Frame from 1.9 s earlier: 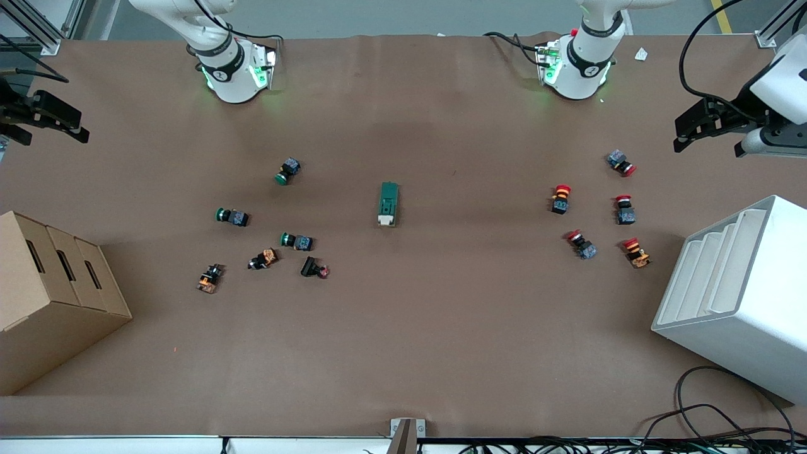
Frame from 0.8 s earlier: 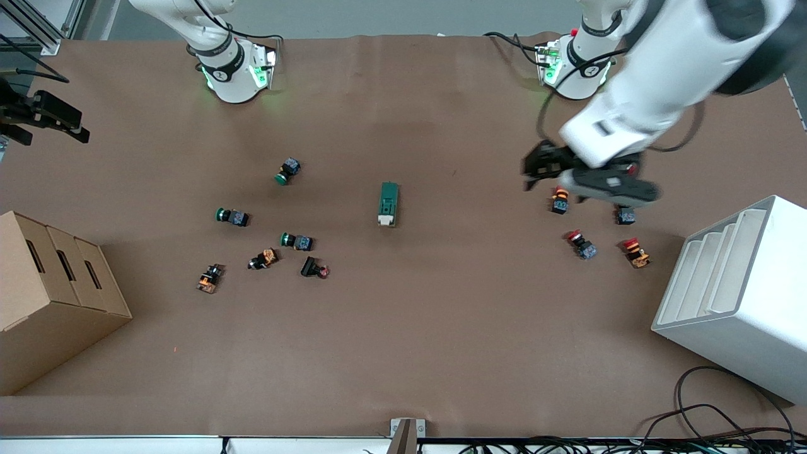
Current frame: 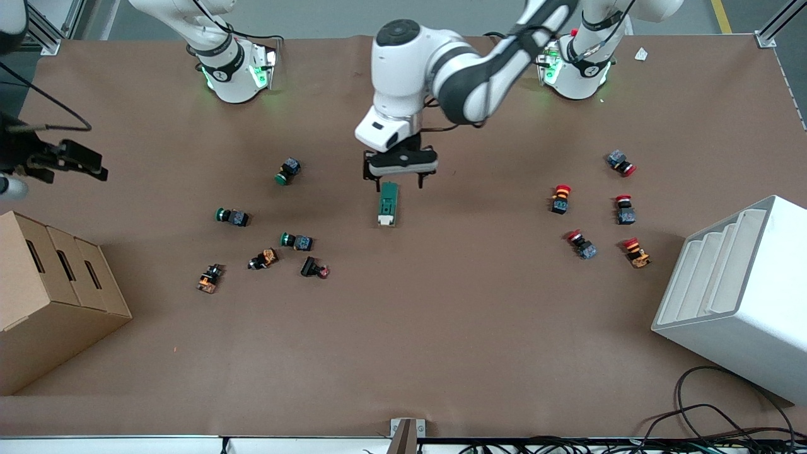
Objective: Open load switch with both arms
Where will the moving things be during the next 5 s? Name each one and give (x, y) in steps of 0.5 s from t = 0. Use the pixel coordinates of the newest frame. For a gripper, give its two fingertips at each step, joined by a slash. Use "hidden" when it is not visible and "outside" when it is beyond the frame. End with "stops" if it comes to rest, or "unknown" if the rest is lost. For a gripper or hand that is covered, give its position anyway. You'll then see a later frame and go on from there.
robot's left gripper: (380, 192)/(419, 188) (370, 180)/(405, 177) (375, 186)/(406, 186) stops
robot's right gripper: (56, 180)/(106, 177) (78, 203)/(123, 201) (163, 224)/(201, 235) (264, 216)/(290, 242) (319, 216)/(337, 246) (365, 206)/(378, 236) (373, 199)/(384, 229) (373, 198)/(383, 228) (371, 179)/(382, 210) (375, 170)/(387, 201) (375, 159)/(387, 189)

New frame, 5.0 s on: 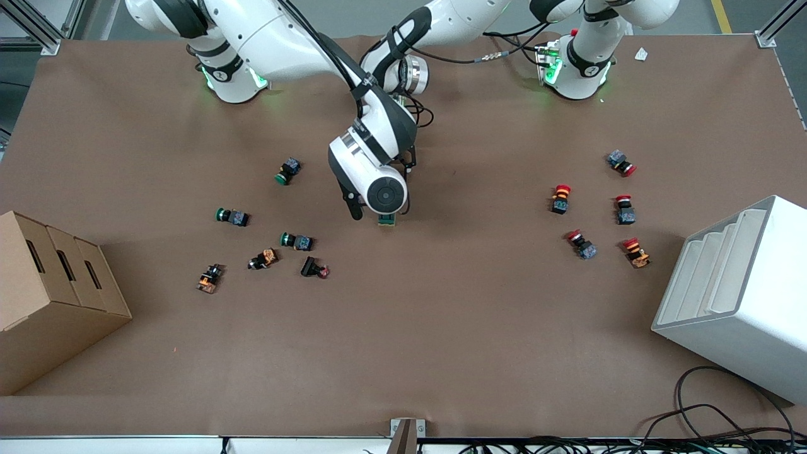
robot's left gripper: (375, 186)/(406, 186) (375, 186)/(406, 186) (376, 186)/(406, 186) (374, 195)/(406, 192) (365, 216)/(401, 210) (396, 234)/(440, 233) (485, 251)/(537, 256) (573, 265)/(629, 269) (628, 235)/(688, 237) (679, 167)/(739, 169) (686, 130)/(744, 131)
robot's right gripper: (375, 159)/(387, 189) (375, 160)/(387, 189) (339, 186)/(362, 213) (242, 220)/(279, 233) (140, 230)/(183, 233) (95, 220)/(140, 220) (82, 206)/(129, 207) (61, 184)/(111, 185) (55, 179)/(106, 181) (37, 168)/(91, 169) (42, 159)/(95, 161)

